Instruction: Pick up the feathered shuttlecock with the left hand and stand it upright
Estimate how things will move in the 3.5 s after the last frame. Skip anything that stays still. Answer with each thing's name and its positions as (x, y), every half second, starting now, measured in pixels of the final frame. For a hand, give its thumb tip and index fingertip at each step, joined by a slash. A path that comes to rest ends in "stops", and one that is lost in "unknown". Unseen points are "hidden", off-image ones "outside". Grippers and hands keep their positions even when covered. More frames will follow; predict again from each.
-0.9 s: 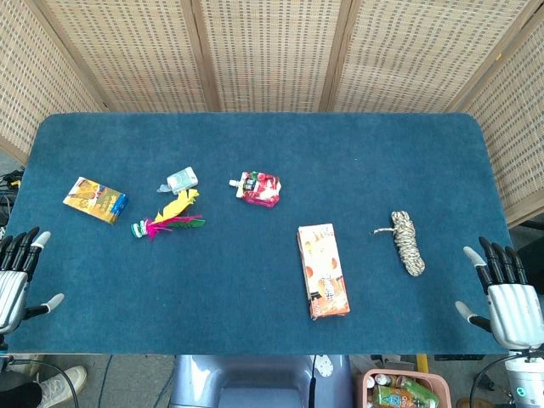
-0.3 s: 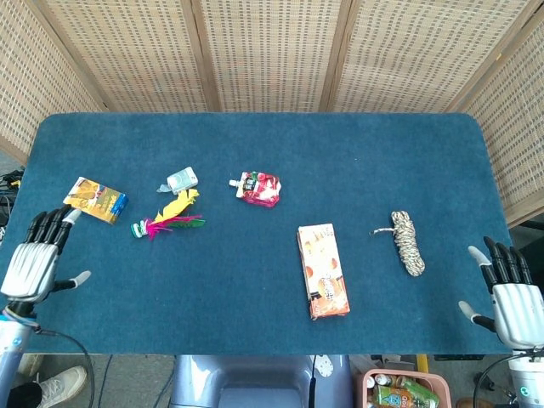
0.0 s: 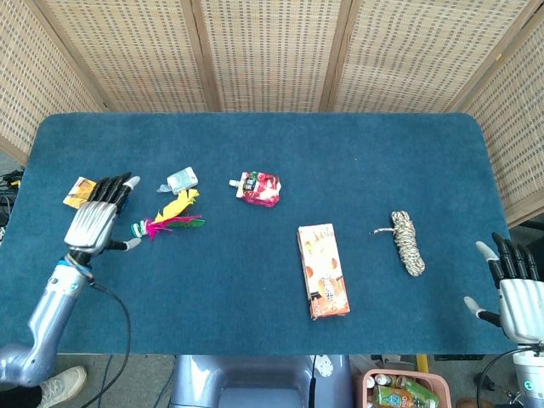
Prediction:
feathered shuttlecock: (168, 218) (168, 218) (168, 218) (168, 220) (178, 217) (199, 214) (206, 229) (200, 233)
left robot hand: (139, 241)/(139, 178) (180, 226)/(182, 195) (189, 227)/(191, 209) (190, 223)/(191, 216) (187, 214)/(187, 208) (188, 210)/(190, 205) (199, 223)/(202, 219) (187, 231)/(190, 227)
right robot hand: (466, 298)/(478, 243) (472, 294)/(485, 239) stops

